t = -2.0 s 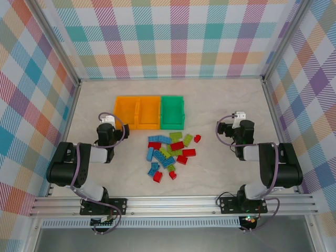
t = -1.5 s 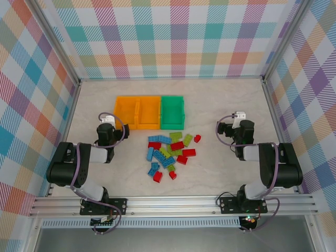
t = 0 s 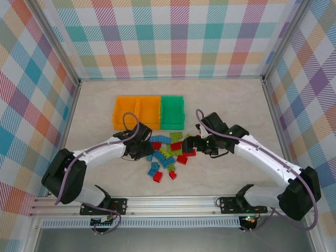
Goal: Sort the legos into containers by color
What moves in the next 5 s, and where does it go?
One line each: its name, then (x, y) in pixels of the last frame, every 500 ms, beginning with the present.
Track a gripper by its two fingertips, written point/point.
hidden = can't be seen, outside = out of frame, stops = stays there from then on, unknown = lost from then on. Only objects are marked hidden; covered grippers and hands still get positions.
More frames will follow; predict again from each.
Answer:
long blue brick: (150, 154) (151, 154) (146, 145) hidden (125, 114) stops
small red brick: (197, 139) (197, 139) (197, 139) hidden hidden hidden (198, 138) (200, 137) hidden hidden (169, 115)
robot's left gripper: (142, 154)/(151, 151) (148, 153)/(153, 152) (143, 145)/(147, 144) (124, 109)/(128, 108) (121, 105)/(129, 102) (138, 104)/(148, 107) (143, 139)/(153, 159) (142, 140)/(152, 159) (140, 133)/(153, 149) (137, 131)/(152, 145) (151, 141)/(164, 137)
robot's right gripper: (184, 149)/(201, 151) (185, 151)/(202, 153) (185, 151)/(202, 152) (183, 142)/(200, 143) (190, 138)/(207, 140) (196, 136)/(212, 141) (193, 135)/(201, 139) (197, 130)/(200, 131) (171, 106)/(175, 106) (168, 104)/(175, 104) (188, 132)/(203, 126)

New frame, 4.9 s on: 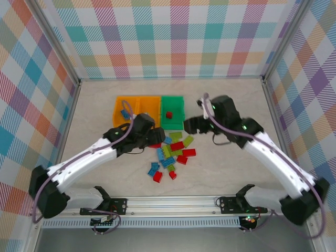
long green brick: (166, 152) (166, 152) (166, 152) (165, 153) hidden hidden (152, 113) stops
long blue brick: (160, 155) (160, 155) (160, 155) (151, 156) (151, 156) (151, 156) (151, 156) (151, 156) hidden hidden (151, 157)
robot's left gripper: (147, 138)/(161, 135) (161, 150)/(168, 147) (163, 152)/(169, 149) (161, 155)/(165, 154) (160, 127)/(164, 126) (144, 106)/(147, 104) (147, 106)/(154, 103) (149, 141)/(157, 139) (146, 163)/(159, 161) (149, 165)/(158, 165) (149, 158)/(154, 157)
robot's right gripper: (185, 124)/(198, 120) (194, 147)/(210, 143) (195, 147)/(211, 143) (198, 145)/(214, 143) (195, 153)/(210, 152) (191, 148)/(207, 147) (188, 144)/(204, 142) (186, 141)/(202, 140) (186, 144)/(202, 142) (186, 143)/(202, 142) (185, 145)/(200, 143)

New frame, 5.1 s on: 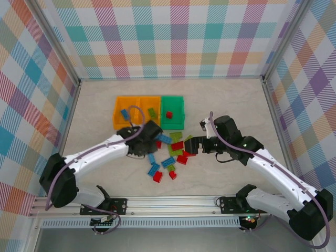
long green brick: (188, 141) (188, 141) (188, 141) (188, 141) (180, 133) (166, 121) (157, 114) (156, 115) stops
robot's left gripper: (145, 149)/(151, 148) (120, 111)/(124, 109) (121, 107)/(130, 102) (128, 112)/(138, 113) (128, 131)/(143, 144) (128, 132)/(143, 146) (129, 133)/(143, 147) (129, 133)/(143, 148) (122, 130)/(138, 129) (143, 162)/(154, 156) (150, 157)/(154, 156)
robot's right gripper: (184, 146)/(198, 144) (184, 146)/(198, 144) (188, 143)/(205, 144) (186, 134)/(200, 139) (187, 140)/(195, 143) (185, 124)/(190, 125) (149, 107)/(153, 106) (147, 106)/(155, 102) (166, 123)/(179, 113) (170, 150)/(183, 144) (170, 149)/(183, 144)

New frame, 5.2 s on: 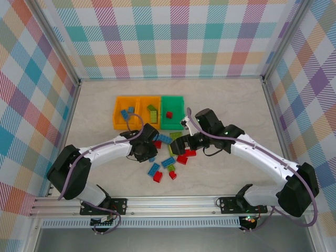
long blue brick: (150, 156) hidden (129, 112) (131, 118) stops
long red brick: hidden hidden (178, 146) (178, 146) (178, 146) hidden hidden (176, 115) (176, 118) stops
robot's left gripper: (150, 156)/(153, 155) (130, 119)/(132, 118) (122, 106)/(128, 101) (128, 98)/(137, 96) (140, 143)/(148, 161) (142, 146)/(148, 165) (140, 135)/(154, 151) (134, 134)/(152, 140) (147, 149)/(161, 145) (147, 165)/(160, 166) (149, 164)/(155, 165)
robot's right gripper: (171, 149)/(183, 144) (171, 148)/(184, 143) (179, 144)/(194, 141) (177, 146)/(195, 144) (168, 146)/(184, 143) (172, 145)/(182, 143) (167, 111)/(178, 109) (164, 105)/(179, 100) (179, 118)/(197, 112) (180, 146)/(193, 139) (179, 147)/(192, 140)

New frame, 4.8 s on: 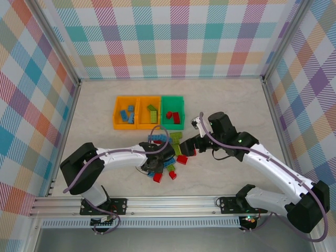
long blue brick: (153, 171) hidden hidden (125, 110) stops
long red brick: (154, 144) (154, 144) (154, 144) (154, 144) (154, 144) (154, 143) hidden hidden (175, 108) stops
robot's left gripper: (149, 166)/(157, 168) (138, 138)/(144, 137) (118, 104)/(123, 101) (116, 102)/(126, 97) (107, 124)/(125, 134) (114, 143)/(129, 158) (122, 150)/(133, 169) (123, 145)/(136, 160) (121, 142)/(138, 144) (146, 148)/(161, 143) (157, 143)/(170, 137)
robot's right gripper: (179, 147)/(192, 139) (176, 152)/(187, 144) (175, 156)/(187, 148) (167, 153)/(181, 144) (150, 155)/(161, 144) (148, 152)/(157, 142) (154, 149)/(157, 145) (167, 105)/(172, 102) (164, 102)/(175, 99) (185, 132)/(201, 128) (191, 137)/(208, 134)

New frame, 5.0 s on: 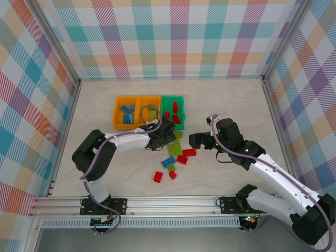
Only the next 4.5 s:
robot's left gripper: (157, 143)/(170, 137) (160, 139)/(168, 135) (158, 137)/(163, 135) (127, 102)/(131, 98) (124, 102)/(133, 96) (132, 97)/(145, 101) (122, 141)/(133, 158) (123, 150)/(132, 170) (134, 139)/(145, 158) (124, 133)/(141, 134)
robot's right gripper: (191, 137)/(208, 134) (192, 139)/(209, 136) (185, 145)/(200, 142) (180, 147)/(193, 144) (182, 147)/(196, 143) (163, 162)/(177, 151) (157, 186)/(164, 174) (156, 179)/(159, 174) (159, 134)/(164, 130) (164, 110)/(172, 107)

